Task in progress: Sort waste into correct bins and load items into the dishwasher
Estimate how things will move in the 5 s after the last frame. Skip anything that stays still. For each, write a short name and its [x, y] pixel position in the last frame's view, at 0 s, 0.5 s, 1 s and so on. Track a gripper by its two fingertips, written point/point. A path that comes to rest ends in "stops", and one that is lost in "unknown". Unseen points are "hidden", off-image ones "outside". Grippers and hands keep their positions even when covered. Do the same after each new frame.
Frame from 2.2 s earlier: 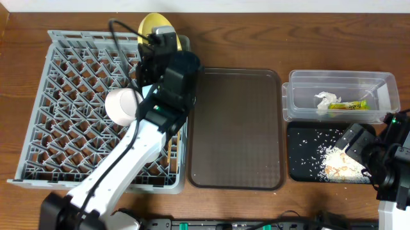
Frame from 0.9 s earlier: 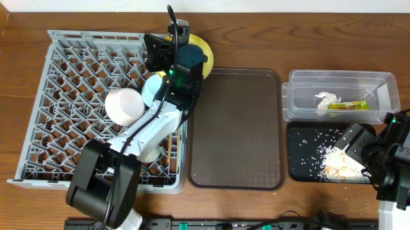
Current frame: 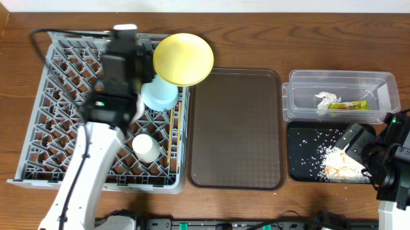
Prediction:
yellow plate: [183, 59] [183, 59] [183, 59] [184, 59] [174, 53] [156, 33] [150, 32] [159, 37] [163, 39] [163, 43] [167, 50]
left gripper: [146, 46]/[151, 72] [149, 41]/[150, 58] [155, 50]/[156, 60] [157, 54]/[158, 61] [148, 45]/[148, 53] [133, 24]/[135, 32] [135, 24]/[140, 27] [148, 31]/[154, 31] [155, 32]/[160, 32] [155, 34]/[161, 34] [158, 41]/[163, 41]

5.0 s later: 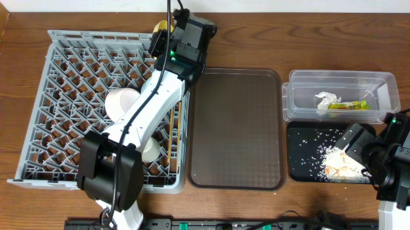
yellow plate: [167, 50] [170, 55] [173, 57] stops
left gripper: [158, 41]/[163, 41] [156, 42]/[167, 45] [144, 39]/[159, 53] [127, 39]/[139, 63] [122, 41]/[135, 65] stops
right gripper: [337, 146]/[354, 125] [337, 146]/[354, 125] [337, 146]/[354, 125] [337, 146]/[354, 125] [337, 146]/[354, 125] [335, 139]/[355, 120] [324, 108]/[363, 95] [313, 108]/[357, 102] [303, 130]/[340, 130] stops

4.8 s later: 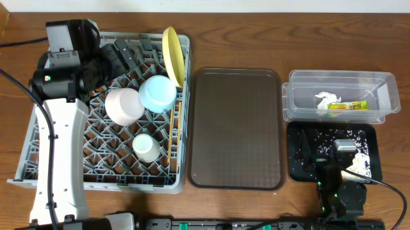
left gripper: [122, 41]/[135, 65] [120, 59]/[134, 76] [115, 104]/[132, 104] [111, 147]/[139, 139] [107, 128]/[140, 126] [107, 125]/[142, 124] [109, 129]/[144, 128] stops

